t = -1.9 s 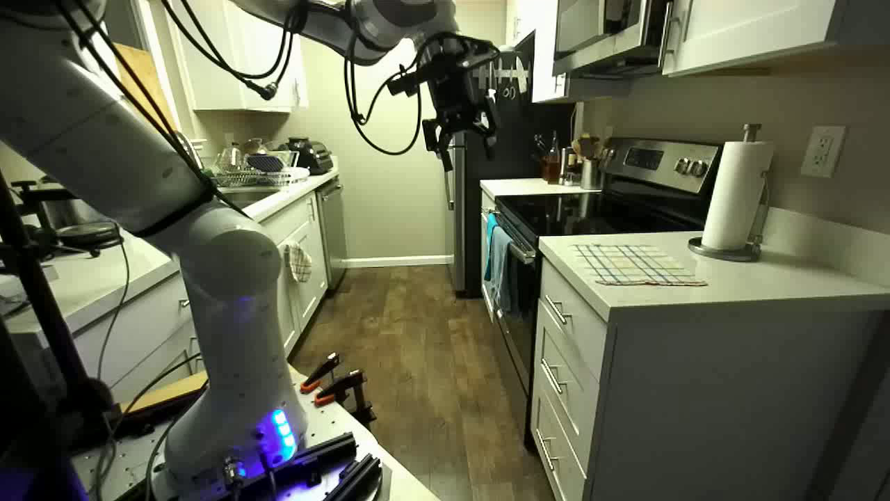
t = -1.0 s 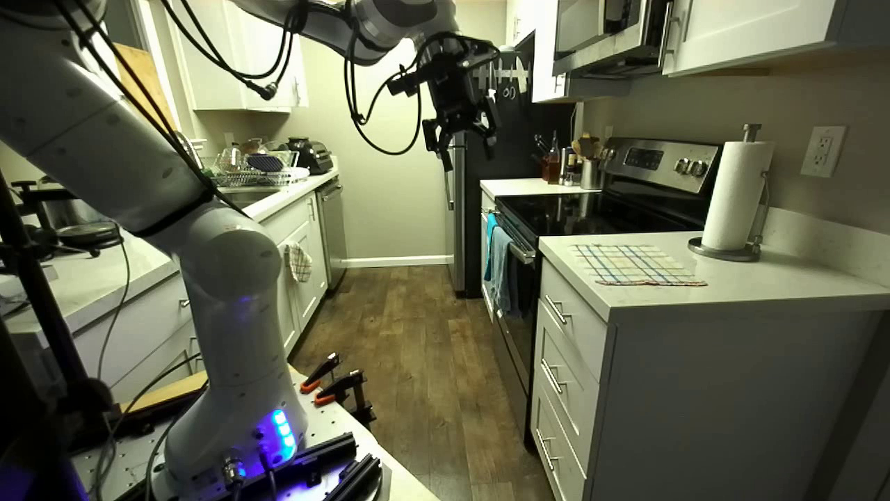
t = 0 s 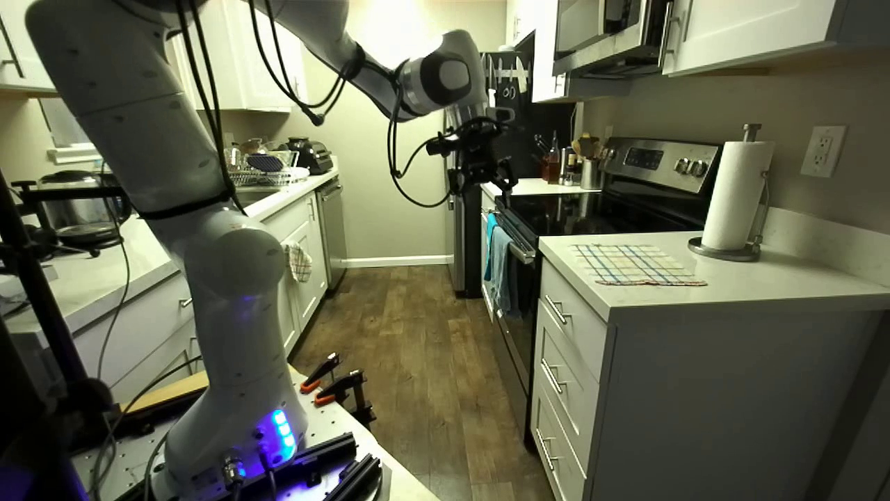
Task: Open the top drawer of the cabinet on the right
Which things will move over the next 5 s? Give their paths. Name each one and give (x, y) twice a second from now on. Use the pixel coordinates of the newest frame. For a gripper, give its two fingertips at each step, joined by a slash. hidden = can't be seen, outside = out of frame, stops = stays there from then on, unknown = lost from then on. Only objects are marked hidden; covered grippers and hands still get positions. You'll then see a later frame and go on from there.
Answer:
gripper: (506, 208)/(471, 212) (507, 245)/(472, 244) (523, 259)/(489, 262) (532, 271)/(498, 276) (533, 270)/(499, 276) (529, 277)/(495, 282) (529, 295)/(497, 299) (534, 305)/(503, 309) (540, 310)/(510, 317) (547, 301)/(520, 313) (551, 297)/(526, 312)

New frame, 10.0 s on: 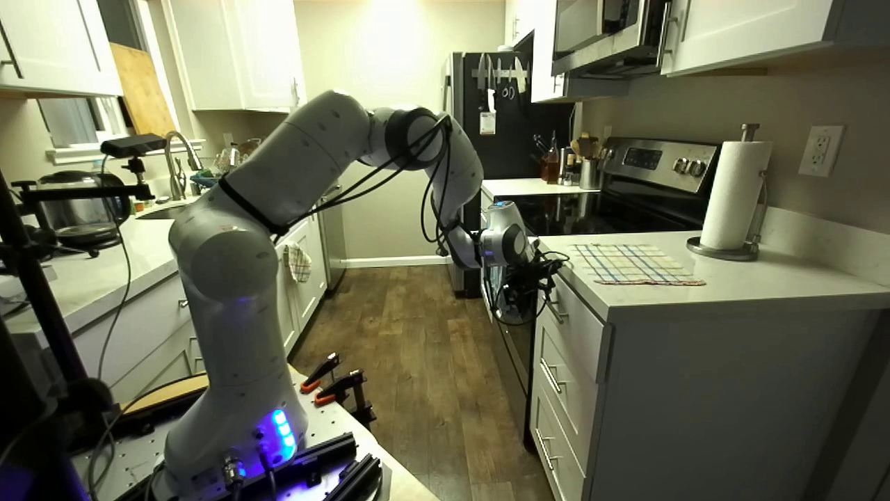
white cutlery drawer: (572, 319) (572, 319) (572, 318) (573, 318) (572, 319) (571, 320) (564, 320) (553, 320) (541, 320) (528, 320) (519, 321)
gripper: (547, 302)/(520, 312) (547, 302)/(521, 313) (550, 301)/(524, 312) (550, 301)/(524, 312) (546, 302)/(520, 314) (540, 302)/(514, 315) (521, 305)/(496, 318) (496, 306)/(470, 317) (479, 306)/(455, 322) (437, 303)/(417, 321) (403, 297)/(385, 316)

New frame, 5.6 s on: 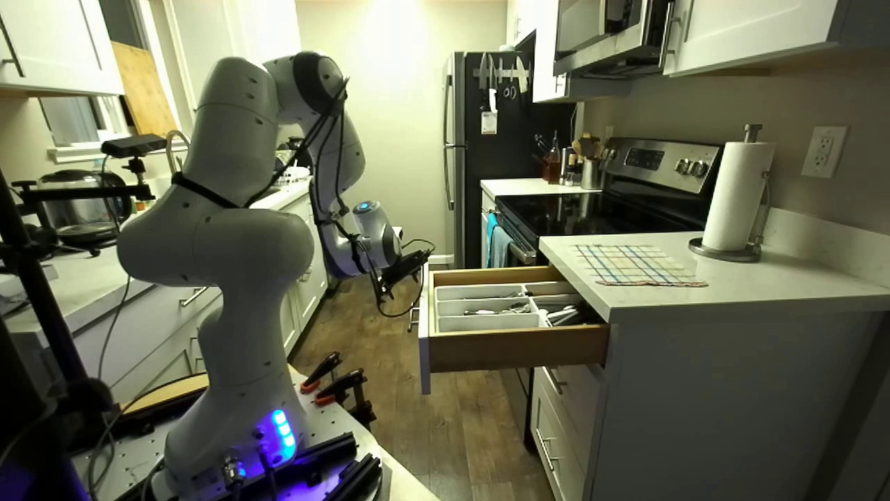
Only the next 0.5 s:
gripper: (415, 282)/(393, 297) (421, 262)/(395, 274)

